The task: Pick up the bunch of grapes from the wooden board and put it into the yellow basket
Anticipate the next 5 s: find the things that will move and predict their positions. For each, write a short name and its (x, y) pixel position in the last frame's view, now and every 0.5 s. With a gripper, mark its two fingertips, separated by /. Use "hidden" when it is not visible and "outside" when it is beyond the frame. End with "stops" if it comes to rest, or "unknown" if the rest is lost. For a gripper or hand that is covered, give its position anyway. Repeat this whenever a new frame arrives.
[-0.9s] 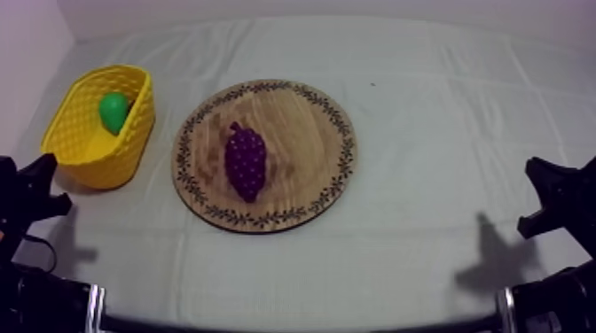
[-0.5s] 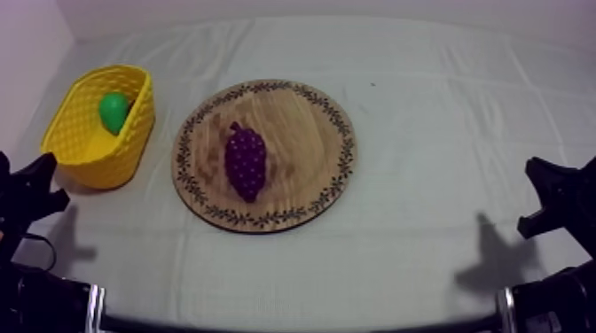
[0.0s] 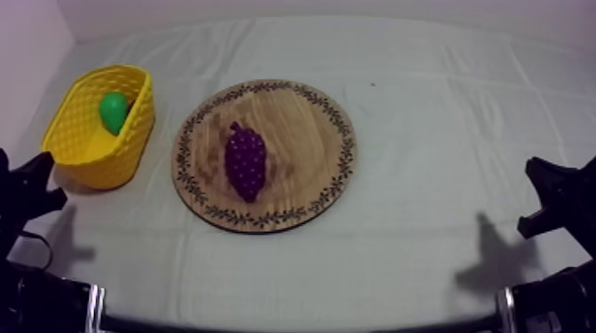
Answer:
robot's left gripper: (54, 160)/(54, 160) (34, 115)/(34, 115) (32, 36)/(32, 36) outside outside (172, 25)/(228, 35) (164, 71)/(234, 82) (178, 127)/(248, 133) (199, 148)/(265, 154) (212, 153)/(274, 157) (215, 161)/(275, 168)

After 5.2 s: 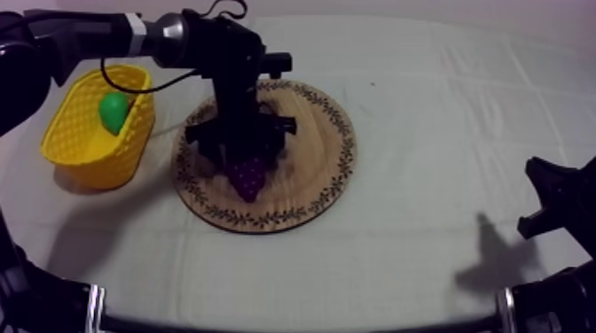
purple toy grape bunch: (246, 162) (241, 158) (190, 131) (114, 92) (84, 69) (87, 95) (91, 112) (95, 129) (98, 142) stops
robot's left gripper: (221, 159)/(269, 165) (222, 153)/(263, 158) (183, 117)/(226, 122) (99, 71)/(141, 75) (77, 62)/(116, 61) (81, 96)/(119, 96) (79, 109)/(116, 110) (68, 104)/(121, 99) (51, 60)/(79, 51) (27, 56)/(33, 54) (16, 109)/(20, 108)

